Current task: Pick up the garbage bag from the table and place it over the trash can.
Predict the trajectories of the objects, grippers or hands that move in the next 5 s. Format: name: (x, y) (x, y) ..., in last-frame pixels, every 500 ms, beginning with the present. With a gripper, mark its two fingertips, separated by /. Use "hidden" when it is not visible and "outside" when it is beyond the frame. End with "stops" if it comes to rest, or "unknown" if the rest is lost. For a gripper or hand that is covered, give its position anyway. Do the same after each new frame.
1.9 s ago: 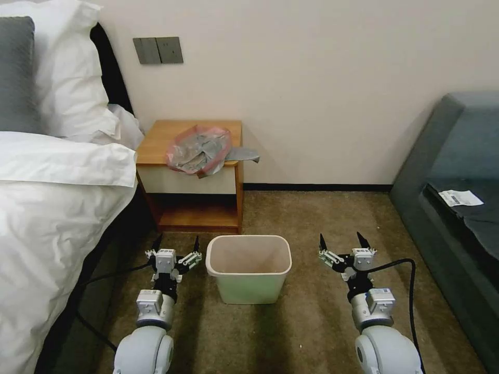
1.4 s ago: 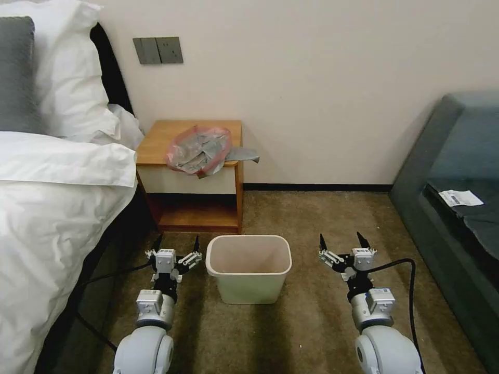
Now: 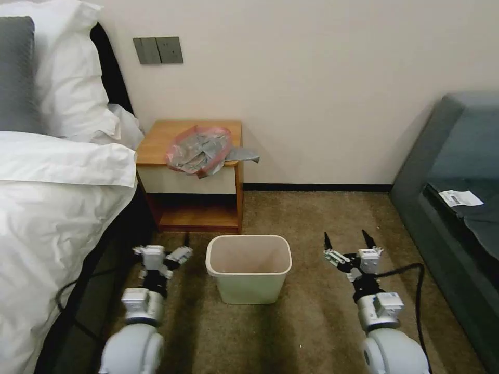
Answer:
gray garbage bag with red rim: (205, 150) (205, 150) (205, 150) (205, 150) (205, 150) (205, 150) (205, 150) (206, 150) (198, 161) (200, 197) (213, 238)
robot's left gripper: (155, 232)/(191, 233) (126, 218)/(165, 216) (139, 226)/(177, 225) (139, 219)/(175, 217) (141, 219)/(176, 217) (143, 222)/(179, 219) (144, 221)/(179, 219) (140, 220)/(177, 218) (140, 222)/(177, 220) (139, 226)/(175, 224) (142, 227)/(178, 225)
robot's right gripper: (362, 233)/(325, 234) (371, 216)/(331, 218) (325, 188)/(289, 196) (291, 164)/(265, 181) (266, 150)/(250, 170) (257, 134)/(244, 156) (250, 139)/(243, 153) (247, 154)/(246, 154) (245, 158)/(245, 158) (243, 192)/(243, 192) (244, 227)/(244, 227)

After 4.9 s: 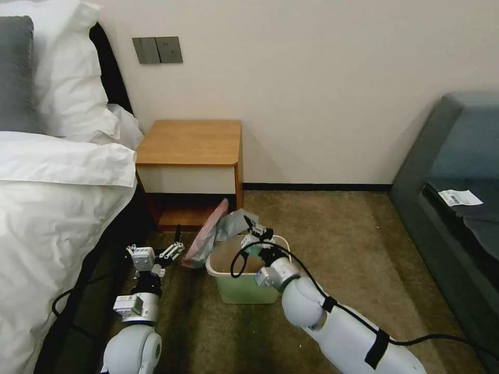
gray garbage bag with red rim: (216, 233) (201, 258) (204, 259) (206, 258) (207, 256) (213, 252) (219, 253) (218, 256) (221, 257) (224, 259) (226, 260)
robot's left gripper: (143, 227)/(178, 225) (143, 228)/(178, 226) (125, 222)/(163, 216) (120, 218)/(157, 209) (139, 233)/(172, 223) (182, 239)/(210, 235) (199, 244)/(223, 238) (194, 266)/(220, 260) (194, 259)/(217, 254) (200, 264)/(220, 262) (210, 268)/(219, 267)
robot's right gripper: (245, 221)/(245, 221) (244, 243)/(244, 243) (254, 249)/(253, 251) (268, 245)/(260, 265) (293, 214)/(282, 249) (294, 200)/(273, 233) (289, 204)/(267, 236) (284, 208)/(262, 240) (286, 212)/(264, 244) stops

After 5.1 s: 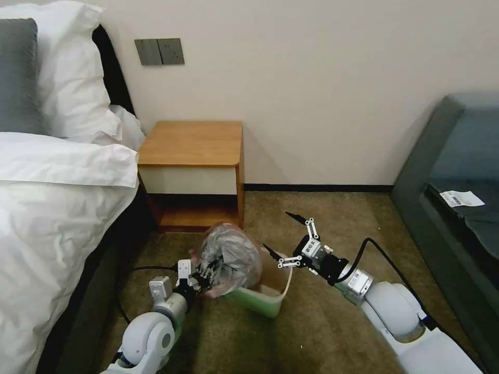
gray garbage bag with red rim: (227, 260) (224, 269) (213, 267) (199, 257) (186, 242) (188, 242) (190, 242) (191, 242) (202, 230) (204, 219) (202, 211)
pale green trash can: (249, 277) (245, 283) (234, 276) (219, 261) (206, 243) (208, 244) (209, 244) (211, 245) (211, 238) (206, 222) (201, 210)
robot's left gripper: (210, 268)/(217, 267) (209, 272)/(213, 271) (190, 257)/(193, 256) (172, 249)/(175, 247) (163, 238)/(166, 236) (164, 238)/(167, 237) (163, 238)/(167, 237) (163, 238)/(167, 237) (160, 232)/(164, 231) (151, 218)/(154, 216) (149, 211)/(151, 208)
robot's right gripper: (288, 214)/(266, 245) (287, 211)/(264, 242) (287, 205)/(260, 234) (255, 211)/(224, 228) (231, 211)/(204, 238) (223, 209)/(206, 225) (215, 214)/(213, 216) (225, 206)/(224, 206) (243, 190)/(243, 190) (260, 196)/(260, 196) (252, 193)/(252, 193)

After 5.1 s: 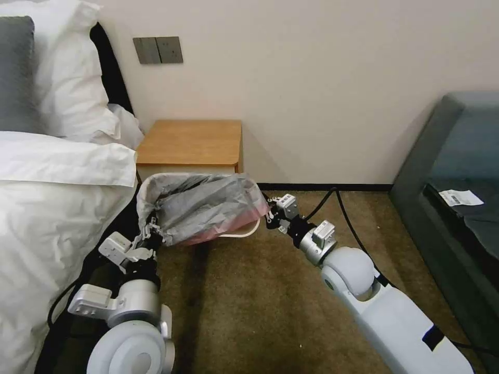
gray garbage bag with red rim: (201, 209) (202, 210) (203, 211) (203, 211) (202, 211) (203, 213) (203, 213) (203, 213) (204, 213) (207, 212) (214, 220)
pale green trash can: (200, 207) (200, 209) (199, 209) (199, 210) (199, 210) (200, 212) (200, 213) (200, 213) (200, 208) (203, 209) (213, 218)
robot's left gripper: (150, 213)/(152, 210) (153, 216)/(155, 214) (153, 218)/(155, 215) (154, 218)/(156, 216) (152, 220)/(154, 218) (154, 221)/(156, 219) (154, 222)/(156, 220) (155, 223)/(156, 221) (151, 215)/(153, 213) (159, 223)/(161, 220) (168, 234)/(169, 231)
robot's right gripper: (253, 191)/(252, 191) (273, 185)/(267, 189) (306, 195)/(282, 201) (281, 206)/(271, 188) (269, 207)/(261, 188) (263, 199)/(258, 191) (264, 194)/(264, 194) (264, 197)/(264, 197) (266, 221)/(266, 221) (273, 221)/(273, 221) (280, 222)/(280, 222)

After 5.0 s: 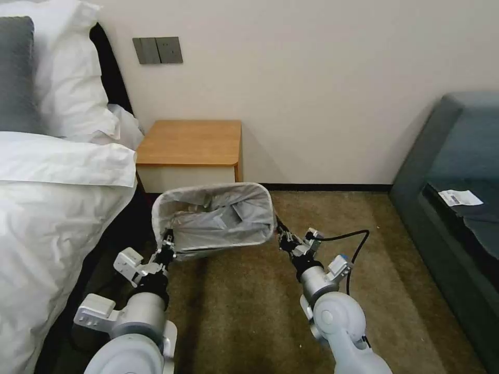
gray garbage bag with red rim: (214, 220) (213, 217) (212, 214) (213, 213) (211, 218) (206, 229) (203, 240) (212, 251) (215, 249) (219, 248) (218, 247)
pale green trash can: (213, 218) (211, 216) (210, 213) (207, 212) (204, 216) (202, 228) (202, 240) (211, 250) (213, 247) stops
robot's left gripper: (168, 234)/(169, 231) (170, 235)/(171, 232) (159, 223)/(160, 220) (161, 221)/(162, 218) (159, 222)/(160, 220) (157, 229)/(159, 227) (159, 234)/(162, 233) (174, 238)/(177, 237) (181, 235)/(184, 234) (185, 232)/(189, 231) (189, 235)/(193, 234)
robot's right gripper: (280, 222)/(280, 222) (284, 223)/(284, 223) (289, 225)/(283, 224) (318, 239)/(297, 236) (305, 240)/(291, 225) (293, 212)/(270, 208) (233, 216)/(221, 232) (213, 238)/(213, 238) (209, 241)/(209, 241) stops

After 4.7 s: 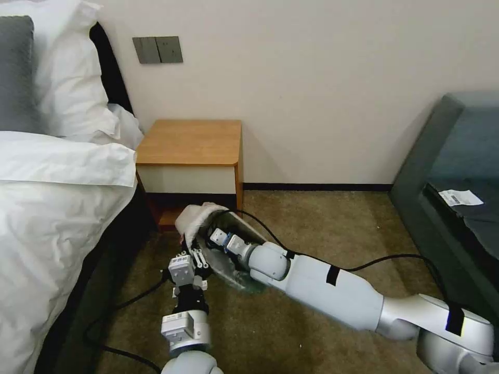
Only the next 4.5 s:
gray garbage bag with red rim: (221, 248) (216, 246) (219, 250) (230, 255) (236, 268) (235, 274) (232, 271) stops
pale green trash can: (217, 245) (211, 244) (216, 249) (230, 255) (235, 268) (233, 275) (231, 273) stops
robot's left gripper: (190, 232)/(193, 231) (181, 233)/(184, 232) (177, 236)/(179, 235) (187, 250)/(189, 248) (195, 267)/(197, 265) (190, 277)/(192, 275) (187, 276)/(196, 267) (176, 281)/(197, 261) (178, 245)/(209, 239) (180, 232)/(213, 232)
robot's right gripper: (210, 237)/(210, 237) (204, 243)/(204, 243) (215, 235)/(215, 235) (269, 191)/(259, 197) (287, 202)/(259, 214) (282, 209)/(249, 227) (277, 212)/(245, 230) (276, 213)/(244, 230) (317, 218)/(282, 221) (311, 229)/(277, 233)

